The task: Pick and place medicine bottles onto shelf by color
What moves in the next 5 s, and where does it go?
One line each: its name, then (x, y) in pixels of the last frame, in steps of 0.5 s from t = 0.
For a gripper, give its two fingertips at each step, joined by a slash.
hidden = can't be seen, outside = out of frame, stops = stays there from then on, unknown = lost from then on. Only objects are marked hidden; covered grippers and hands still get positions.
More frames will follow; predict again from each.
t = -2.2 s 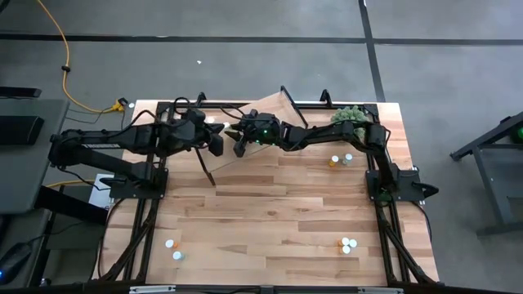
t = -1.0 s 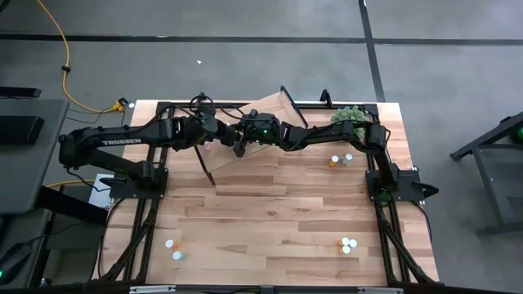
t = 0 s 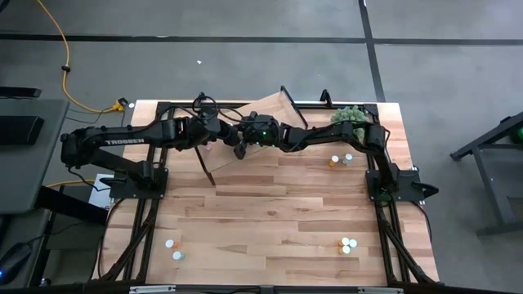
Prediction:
robot's left gripper: (229, 125)/(229, 125) (233, 124)/(233, 124) (227, 117)/(227, 117) (220, 115)/(220, 115) (201, 133)/(201, 133) stops
robot's right gripper: (225, 136)/(229, 128) (229, 134)/(234, 125) (230, 136)/(234, 126) (236, 140)/(240, 130) (244, 136)/(245, 129) (239, 132)/(239, 132) (239, 133)/(239, 133) (235, 134)/(235, 134) (230, 132)/(230, 132) (225, 130)/(225, 130) (228, 134)/(228, 134)

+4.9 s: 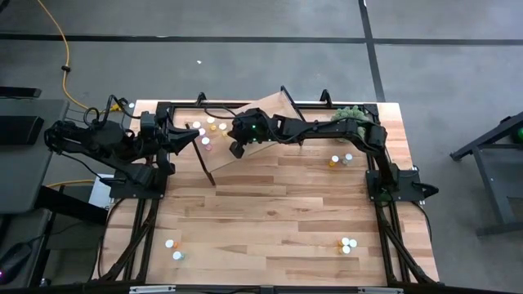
robot's right gripper: (228, 134)/(228, 134) (232, 128)/(232, 128) (228, 127)/(228, 127) (228, 128)/(228, 128) (226, 130)/(226, 130) (224, 134)/(224, 134) (227, 138)/(227, 138) (225, 129)/(225, 129) (224, 134)/(224, 134) (234, 126)/(234, 126) (272, 130)/(272, 130)

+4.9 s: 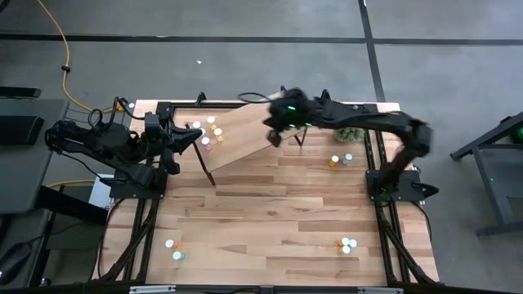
robot's left gripper: (202, 131)/(202, 131) (216, 154)/(216, 154) (219, 155)/(219, 156) (219, 154)/(218, 165) (220, 147)/(220, 164) stops
robot's right gripper: (263, 124)/(263, 124) (300, 149)/(300, 149) (301, 152)/(301, 152) (295, 157)/(297, 147) (319, 204)/(327, 194) (344, 256)/(363, 253) (336, 254)/(352, 252) (342, 250)/(352, 249) (342, 249)/(352, 248) (342, 252)/(347, 252) (319, 234)/(323, 230)

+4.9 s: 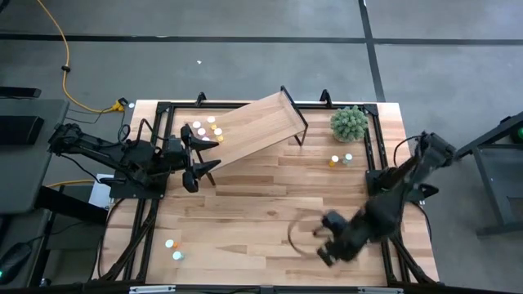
robot's left gripper: (219, 144)/(221, 160) (217, 141)/(218, 156) (215, 138)/(215, 153) (215, 138)/(215, 153) (215, 138)/(215, 153) (215, 138)/(215, 152) (236, 158)/(237, 167) (268, 162)/(268, 162) (269, 162)/(269, 162) (269, 163)/(269, 163) (248, 152)/(248, 152)
robot's right gripper: (326, 253)/(331, 250) (299, 151)/(304, 147) (293, 131)/(298, 129) (297, 125)/(302, 122) (296, 126)/(302, 124) (289, 124)/(293, 121) (288, 142)/(291, 137) (280, 170)/(282, 164) (277, 165)/(278, 159) (271, 163)/(273, 158) (277, 154)/(279, 148)

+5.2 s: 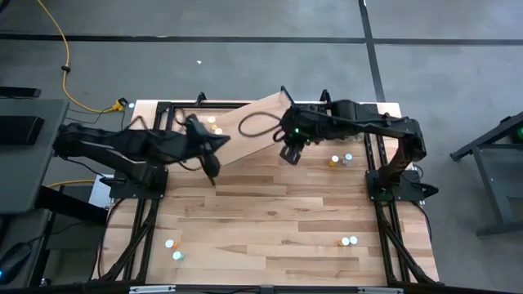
yellow bottle with white cap: hidden hidden hidden hidden hidden hidden (292, 116) (292, 116) (292, 116) (290, 118) (283, 123)
robot's left gripper: (231, 137)/(231, 137) (221, 144)/(221, 144) (219, 141)/(219, 141) stops
robot's right gripper: (285, 139)/(288, 134) (283, 117)/(287, 113) (282, 114)/(286, 111) (287, 114)/(291, 110) (287, 115)/(291, 110) (283, 115)/(290, 108) (299, 122)/(306, 114) (295, 127)/(300, 118) (288, 122)/(294, 115) (286, 123)/(291, 117) (284, 122)/(287, 118)

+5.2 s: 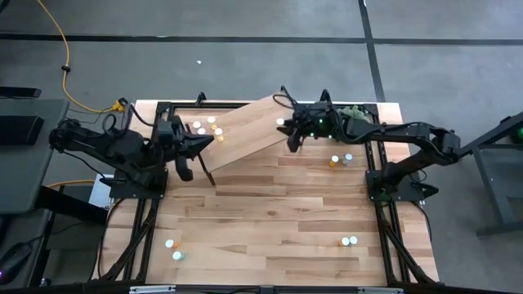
yellow bottle with white cap: (280, 125) (243, 140) (227, 145) stops
robot's left gripper: (214, 137)/(214, 137) (206, 130)/(206, 130) (206, 130)/(206, 130) (206, 130)/(206, 130) (206, 130)/(206, 130) (206, 130)/(206, 130) (206, 130)/(206, 130) (217, 143)/(217, 143) (221, 159)/(221, 159) (221, 158)/(221, 158) (217, 151)/(217, 152)
robot's right gripper: (276, 129)/(278, 125) (240, 142)/(241, 138) (226, 150)/(227, 145) (225, 149)/(227, 144) (224, 150)/(226, 143) (227, 155)/(230, 145) (256, 157)/(258, 144) (300, 155)/(304, 145) (307, 152)/(309, 141) (307, 147)/(313, 138) (334, 154)/(346, 150)

